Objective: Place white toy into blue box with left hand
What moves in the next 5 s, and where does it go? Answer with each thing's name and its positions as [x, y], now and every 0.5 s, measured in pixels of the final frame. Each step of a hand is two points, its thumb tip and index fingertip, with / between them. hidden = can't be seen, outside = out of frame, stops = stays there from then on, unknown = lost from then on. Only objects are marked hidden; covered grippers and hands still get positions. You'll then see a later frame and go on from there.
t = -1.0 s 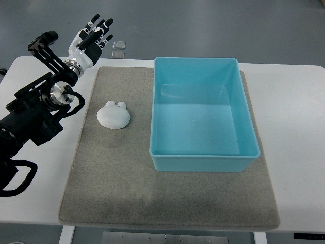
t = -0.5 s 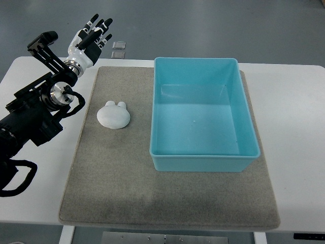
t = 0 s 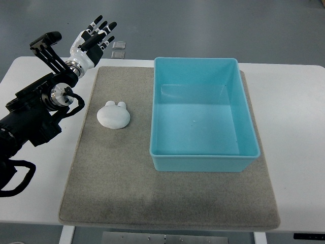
white plush toy: [113, 115] [113, 115] [113, 115] [113, 115] [113, 115] [112, 114] [112, 113] [113, 104] [132, 74] [156, 68] [172, 80]
black and white robot hand: [115, 23]/[101, 16] [132, 38]/[119, 19] [131, 70]/[133, 36] [112, 111]/[132, 76] [108, 123]/[132, 93] [110, 121]/[129, 96] [113, 119]/[125, 100] [116, 110]/[125, 94] [135, 81]/[142, 63] [159, 76]/[167, 57] [173, 89]/[185, 69]

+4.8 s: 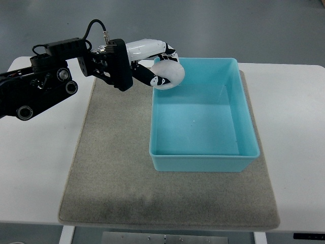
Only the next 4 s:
white plush toy: [168, 74] [178, 87] [184, 141] [185, 141] stops
black and white robot hand: [170, 82]/[179, 63] [179, 98]/[194, 79] [174, 108]/[198, 70] [153, 81]/[162, 46] [133, 53]/[127, 21] [115, 29]/[97, 2] [108, 17]/[91, 6] [90, 4]/[74, 1] [88, 12]/[75, 7]

